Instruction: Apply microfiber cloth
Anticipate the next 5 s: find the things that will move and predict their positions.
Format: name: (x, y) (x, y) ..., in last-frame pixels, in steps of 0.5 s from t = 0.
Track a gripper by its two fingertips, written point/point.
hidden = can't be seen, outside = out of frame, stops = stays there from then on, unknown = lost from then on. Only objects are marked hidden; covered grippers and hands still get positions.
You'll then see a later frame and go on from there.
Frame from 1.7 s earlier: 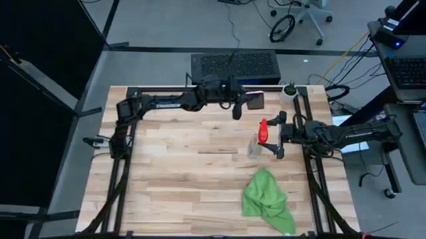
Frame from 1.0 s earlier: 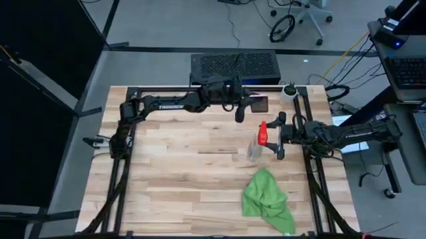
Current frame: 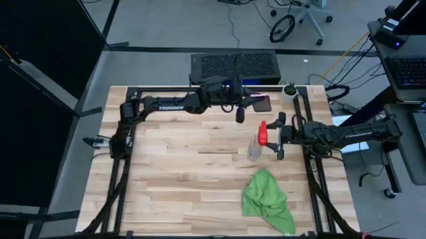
smartphone: (261, 103) (261, 105) (260, 106) (258, 106) (254, 103) (249, 100) (244, 99) (238, 99) (232, 105) (226, 130) (220, 155)
left gripper: (266, 98)/(262, 94) (265, 100)/(263, 95) (265, 101)/(263, 97) (263, 101)/(262, 97) (259, 99)/(258, 95) (255, 96)/(253, 93) (250, 95)/(248, 92) (245, 95)/(243, 92) (239, 100)/(238, 96) (233, 124)/(232, 120) (226, 148)/(226, 144)
right gripper: (260, 143)/(261, 127) (260, 143)/(261, 127) (260, 143)/(261, 127) (261, 142)/(262, 126) (265, 142)/(264, 124) (268, 141)/(267, 123) (271, 139)/(270, 120) (275, 137)/(275, 118) stops

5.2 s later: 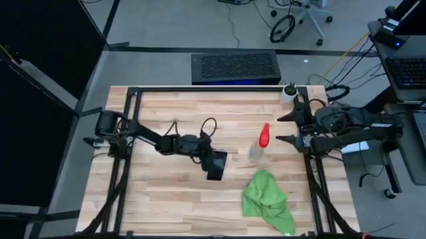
smartphone: (217, 165) (216, 171) (215, 177) (215, 177) (215, 177) (215, 177) (216, 177) (218, 177) (219, 178) (219, 178) hidden
green microfiber cloth: (268, 202) (268, 202) (268, 202) (268, 202) (268, 202) (266, 203) (261, 202) (248, 198) (231, 185) (223, 178) (221, 178)
left gripper: (224, 157)/(224, 154) (222, 158)/(222, 153) (221, 159)/(220, 153) (220, 158)/(219, 151) (219, 165)/(220, 160) (210, 179)/(211, 174) (207, 186)/(208, 182) (211, 187)/(212, 183) (214, 178)/(215, 174) (216, 166)/(217, 162) (216, 166)/(216, 162)
right gripper: (276, 137)/(277, 119) (276, 143)/(276, 126) (277, 149)/(275, 133) (274, 188)/(272, 173) (263, 201)/(264, 189) (260, 200)/(262, 194) (257, 199)/(258, 195) (245, 196)/(246, 192) (230, 183)/(231, 179) (222, 175)/(222, 171) (218, 175)/(218, 171)

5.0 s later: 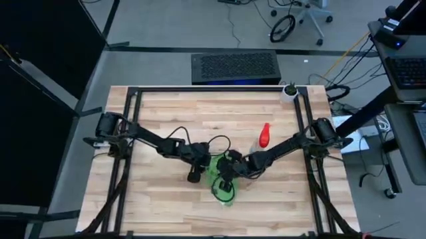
green microfiber cloth: (221, 178) (222, 187) (222, 186) (223, 186) (224, 187) (224, 190) (224, 193) (220, 194) (217, 195) (224, 197) (226, 195)
left gripper: (216, 166)/(216, 162) (214, 167)/(216, 163) (214, 166)/(215, 162) (217, 169)/(219, 164) (220, 172)/(222, 166) stops
right gripper: (218, 175)/(218, 171) (218, 181)/(218, 177) (218, 179)/(218, 175) (220, 182)/(220, 178) (222, 185)/(222, 181) (221, 186)/(221, 182) (220, 188)/(220, 184) (215, 187)/(215, 183) (212, 187)/(212, 183) (218, 190)/(218, 186) (220, 189)/(220, 185)

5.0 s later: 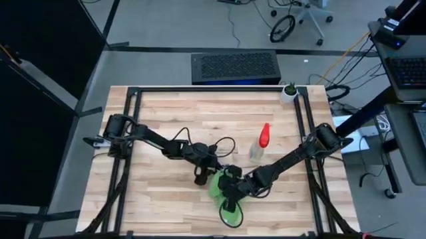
smartphone: (222, 181) (223, 180) (223, 180) hidden hidden (233, 189) stops
green microfiber cloth: (226, 195) (229, 195) (225, 192) (230, 194) (234, 189) (238, 199) (240, 204) (240, 202) (245, 206) (245, 204) (244, 198)
left gripper: (221, 175)/(224, 168) (221, 179)/(225, 171) (222, 176)/(226, 169) (222, 173)/(225, 166) (224, 175)/(227, 169) (229, 182)/(231, 177) (230, 183)/(232, 179) (230, 183)/(232, 179) (231, 184)/(233, 181) stops
right gripper: (220, 189)/(220, 185) (226, 193)/(226, 189) (219, 186)/(219, 182) (224, 188)/(224, 184) (228, 185)/(229, 181) (232, 193)/(233, 189) (233, 197)/(235, 193) (235, 195)/(237, 191) (239, 201)/(240, 197) (239, 199)/(240, 195) (238, 193)/(239, 189)

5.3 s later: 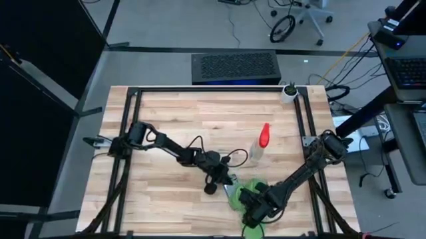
green microfiber cloth: (248, 204) (239, 195) (236, 198) (232, 196) (230, 188) (241, 195) (240, 204) (237, 203) (236, 195) (236, 187) (231, 187)
left gripper: (231, 185)/(234, 183) (231, 185)/(234, 183) (221, 179)/(224, 176) (214, 177)/(216, 173) (213, 182)/(215, 178) (218, 191)/(220, 188) (217, 187)/(219, 184) (217, 185)/(219, 182) (218, 191)/(220, 188) (220, 197)/(222, 194) (220, 197)/(222, 194)
right gripper: (240, 199)/(242, 195) (236, 191)/(238, 187) (233, 193)/(234, 189) (230, 191)/(231, 187) (232, 184)/(234, 180) (240, 189)/(241, 185) (234, 196)/(236, 192) (232, 194)/(233, 190) (230, 188)/(232, 184) (229, 181)/(230, 177) (224, 182)/(225, 178)

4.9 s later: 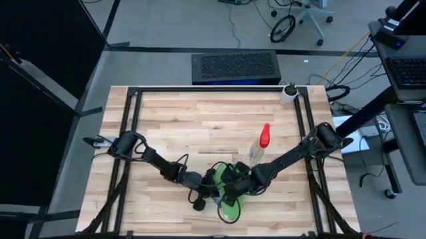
green microfiber cloth: (230, 189) (235, 183) (232, 189) (236, 188) (240, 189) (241, 187) (231, 187) (240, 183) (251, 188) (262, 193) (274, 198)
left gripper: (220, 197)/(222, 194) (220, 197)/(222, 194) (220, 197)/(222, 194) (220, 197)/(222, 194) (220, 197)/(222, 194) (220, 197)/(222, 194) (220, 197)/(222, 194) (220, 196)/(222, 193) (219, 192)/(221, 189) (217, 188)/(219, 185) (215, 184)/(217, 181)
right gripper: (223, 183)/(224, 179) (228, 178)/(229, 174) (224, 184)/(226, 180) (228, 183)/(229, 179) (231, 185)/(232, 181) (232, 184)/(233, 180) (224, 183)/(225, 179) (230, 179)/(232, 175) (241, 185)/(243, 180) (253, 191)/(255, 185) (264, 197)/(267, 191)

